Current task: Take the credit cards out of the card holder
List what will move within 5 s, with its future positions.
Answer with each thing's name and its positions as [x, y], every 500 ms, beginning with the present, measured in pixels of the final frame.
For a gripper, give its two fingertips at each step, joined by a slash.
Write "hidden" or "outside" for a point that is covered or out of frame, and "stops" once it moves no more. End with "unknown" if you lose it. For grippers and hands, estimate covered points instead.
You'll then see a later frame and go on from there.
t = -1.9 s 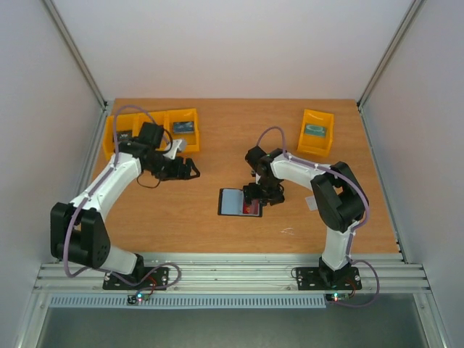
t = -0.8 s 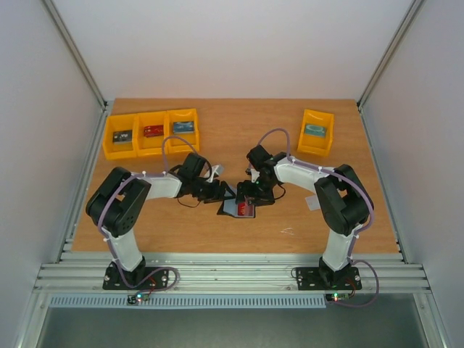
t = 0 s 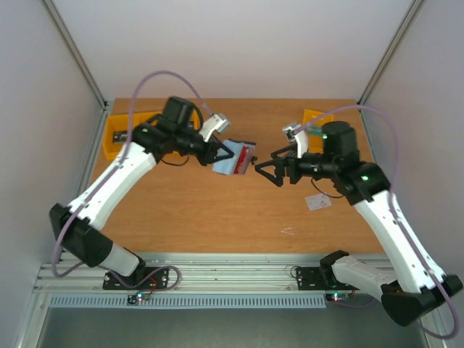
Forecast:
black card holder with blue sleeves: [234, 157] [228, 154] [230, 154] [236, 149] [243, 145] [239, 148] [232, 152] [233, 151] [239, 150] [244, 150] [243, 151]
red VIP card: [244, 160] [241, 158] [242, 158] [247, 153] [252, 149] [246, 154] [239, 158] [239, 157] [236, 156] stops
robot's left gripper: [233, 155]/[233, 156] [218, 149]/[218, 152] [220, 151]/[220, 153] [224, 147]/[224, 149] [207, 113]/[222, 141] [228, 146]/[231, 155] [230, 148]/[232, 158] [229, 147]/[230, 157] [239, 155]/[239, 155] [235, 154]/[235, 154] [235, 151]/[236, 156]
robot's right gripper: [257, 174]/[269, 151] [263, 170]/[268, 134] [257, 161]/[259, 135] [257, 154]/[257, 153] [266, 142]/[266, 141] [253, 151]/[254, 151] [248, 155]/[249, 155] [250, 156]/[250, 156] [250, 152]/[250, 152] [248, 164]/[248, 154] [249, 161]/[249, 161]

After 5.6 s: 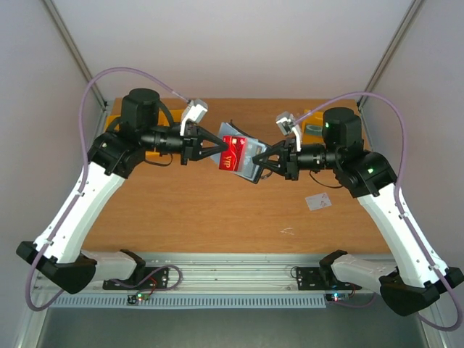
black card holder with blue sleeves: [242, 152] [238, 172] [234, 192] [236, 205] stops
red VIP card: [233, 154] [207, 146] [182, 137] [193, 147] [213, 178] [219, 179] [246, 139] [250, 127] hidden hidden [154, 131]
robot's left gripper: [227, 146]/[227, 146] [193, 136]/[193, 136] [173, 130]/[173, 130] [188, 138]/[188, 138] [211, 174]/[211, 174] [213, 181]/[213, 181] [211, 119]/[220, 140] [252, 133]/[248, 156] [251, 127]/[251, 127] [217, 120]/[217, 120] [164, 122]/[164, 122]
robot's right gripper: [254, 160]/[254, 159] [258, 166]/[259, 166] [239, 191]/[240, 191] [255, 199]/[263, 194] [245, 172]/[253, 151] [223, 182]/[223, 181] [257, 138]/[257, 138] [256, 130]/[256, 130] [255, 129]/[255, 129] [259, 118]/[279, 131] [273, 114]/[299, 117]

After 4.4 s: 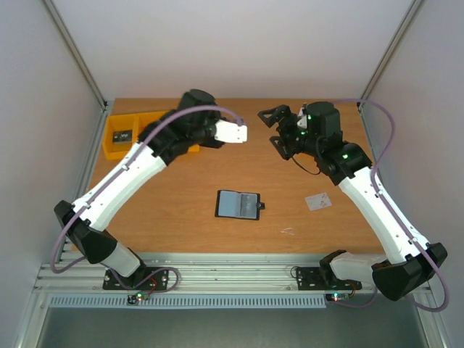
black card holder with blue sleeves: [239, 205] [239, 205] [239, 205] [239, 205] [239, 205] [239, 205] [239, 205] [239, 205] [238, 205] [233, 205] [226, 198]
robot's left gripper: [228, 121]/[228, 121] [168, 121]/[168, 121] [154, 115]/[154, 115] [156, 118]/[156, 118] [157, 118]/[157, 120] [161, 121]/[158, 134] [158, 97]/[156, 121] [170, 86]/[186, 109] [196, 193]/[215, 191] [213, 197]/[229, 195] [222, 198]/[223, 198]
robot's right gripper: [255, 120]/[273, 134] [273, 113]/[299, 117] [271, 115]/[299, 116] [271, 110]/[299, 112] [272, 108]/[299, 110] [273, 110]/[300, 111] [269, 125]/[294, 124] [242, 187]/[262, 178] [243, 206]/[256, 202] [235, 204]/[247, 203] [223, 195]/[231, 195]

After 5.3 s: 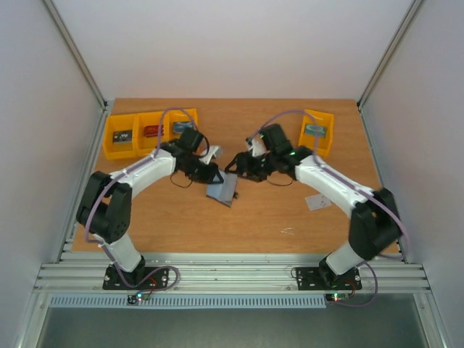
black card holder with blue sleeves: [223, 188] [217, 145] [217, 123] [220, 124] [222, 128] [224, 130] [225, 131] [229, 129] [232, 130] [247, 123] [255, 127]
black VIP card: hidden hidden hidden hidden hidden hidden [241, 137] [245, 134] [243, 135] [258, 128] [267, 125]
robot's left gripper: [222, 181]/[223, 181] [214, 114]/[215, 116] [213, 115]/[213, 117] [213, 118]/[214, 120] [214, 120]/[214, 123] [219, 123]/[219, 126] [221, 121]/[221, 124] [220, 105]/[224, 140] [226, 125]/[226, 127] [227, 127]/[227, 131] [189, 88]/[204, 99]
robot's right gripper: [225, 174]/[236, 172] [254, 152]/[268, 125] [253, 161]/[259, 127] [260, 146]/[271, 111] [254, 128]/[260, 111] [245, 132]/[249, 116] [231, 132]/[232, 128] [236, 125]/[236, 125] [238, 141]/[242, 125] [251, 138]/[252, 137] [287, 131]/[288, 130]

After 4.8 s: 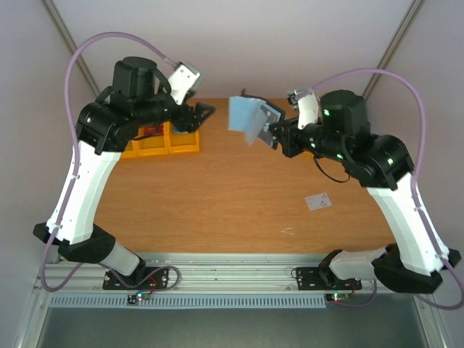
black card holder with blue sleeves: [255, 120] [255, 137] [238, 141] [230, 139] [231, 141] [231, 144] [233, 144] [235, 136] [240, 133] stops
black VIP card: [267, 125] hidden [240, 143] [241, 145] [242, 147] [244, 150] [245, 149] [244, 143] [241, 139] stops
robot's left gripper: [196, 92]/[214, 110] [223, 116]/[231, 125] [235, 132]/[237, 135] [230, 130]/[232, 134] [231, 136]/[232, 140] [231, 143]/[231, 143] [233, 141]/[233, 148] [238, 136]/[235, 147] [236, 138]/[236, 138] [234, 137]/[233, 138] [231, 133]/[230, 134]
robot's right gripper: [271, 128]/[271, 127] [277, 142]/[277, 141] [242, 145]/[243, 144] [244, 145]/[245, 144] [246, 149]/[246, 148] [248, 151]/[249, 150] [250, 151]/[250, 150] [248, 140]/[248, 139] [250, 143]/[250, 136] [252, 141]/[252, 141] [253, 142]/[253, 141]

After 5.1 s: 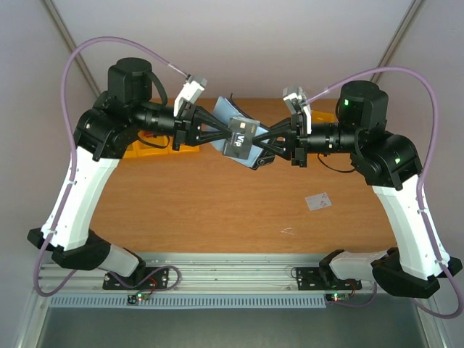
black card holder with blue sleeves: [242, 134] [256, 138] [252, 162] [241, 194] [239, 209] stops
black VIP card: [240, 138] [237, 135] [210, 128] [201, 139] [206, 156] [212, 174] [215, 182] [215, 183] [216, 182] stops
robot's left gripper: [230, 133]/[230, 133] [227, 129]/[227, 129] [198, 110]/[198, 110] [194, 135]/[194, 135] [199, 147]/[199, 147] [209, 173]/[209, 173] [211, 178]/[211, 178] [212, 178]/[212, 178] [213, 176]/[213, 176] [213, 168]/[213, 177] [215, 171]/[215, 183]
robot's right gripper: [253, 141]/[253, 141] [265, 143]/[265, 142] [280, 139]/[281, 139] [242, 191]/[242, 191] [253, 202]/[265, 201] [246, 174]/[257, 149] [224, 176]/[224, 172] [225, 175]/[225, 175] [226, 173]/[226, 173] [229, 172]/[229, 172] [226, 175]/[226, 175]

